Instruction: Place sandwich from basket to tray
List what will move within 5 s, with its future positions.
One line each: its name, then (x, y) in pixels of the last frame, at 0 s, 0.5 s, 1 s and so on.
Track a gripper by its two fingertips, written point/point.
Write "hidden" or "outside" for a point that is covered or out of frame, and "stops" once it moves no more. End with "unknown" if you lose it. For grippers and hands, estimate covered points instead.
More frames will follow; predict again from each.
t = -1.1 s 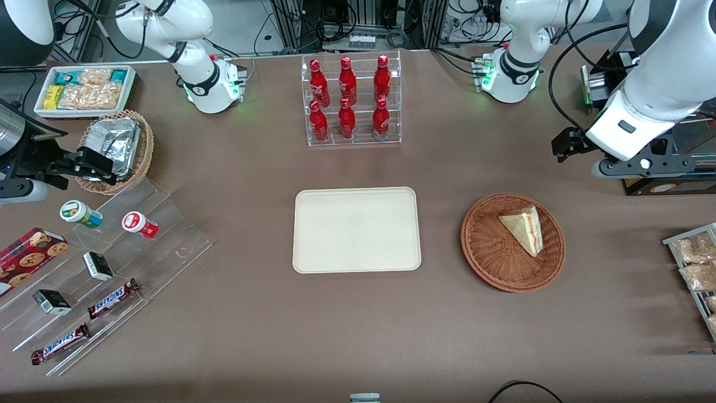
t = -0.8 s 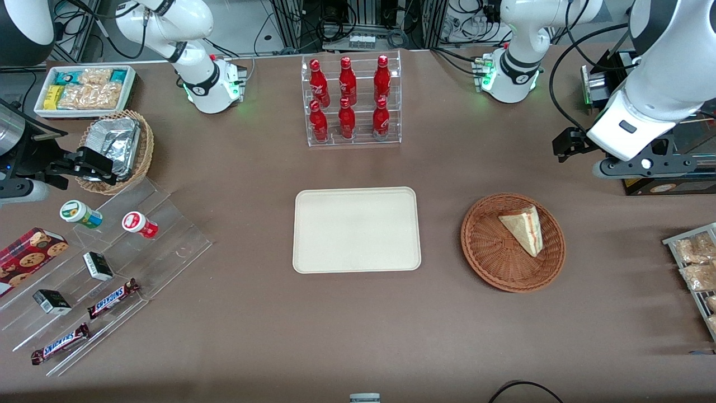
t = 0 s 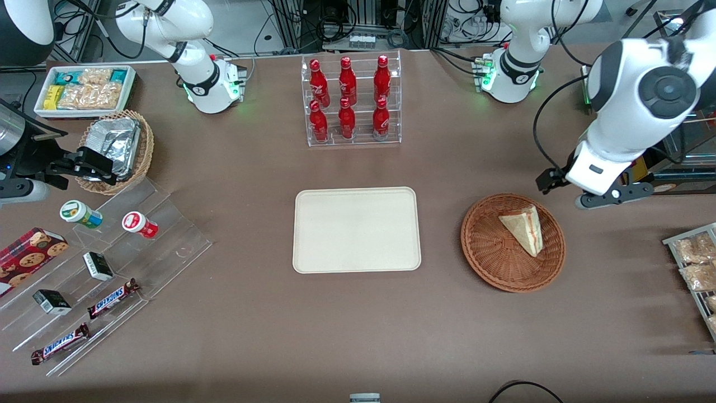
wedge sandwich: (524, 228) (524, 228) (524, 228) (524, 228) (524, 228) (530, 227) (538, 222) (530, 218) (500, 215) (466, 220) (432, 226)
gripper: (546, 190)/(585, 182) (532, 208)/(561, 192) (524, 213)/(551, 196) (518, 222)/(543, 206) (527, 219)/(534, 214) (531, 215)/(535, 213) (544, 209)/(547, 208) (539, 203)/(543, 202) (505, 197)/(508, 197) (470, 201)/(474, 201) (434, 205)/(437, 205)

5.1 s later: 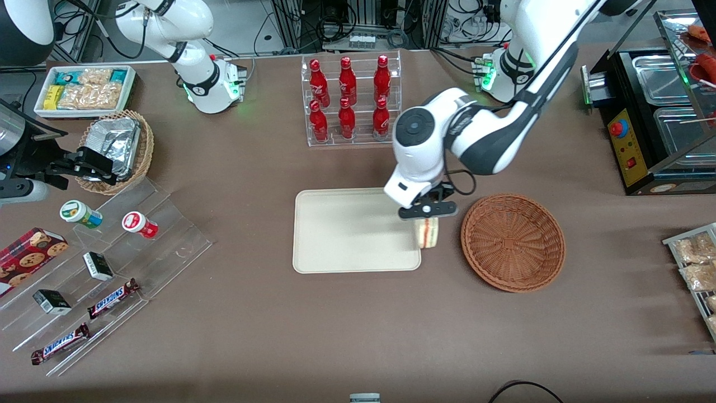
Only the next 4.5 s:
wedge sandwich: (426, 227) (410, 226) (385, 223) stops
gripper: (428, 205)/(431, 205) (410, 207)/(413, 206) (387, 204)/(390, 204) (383, 205)/(386, 205) (388, 211)/(391, 211) (380, 215)/(395, 214) (369, 219)/(400, 215) (380, 222)/(414, 214) (398, 221)/(436, 211) (460, 214)/(503, 210)

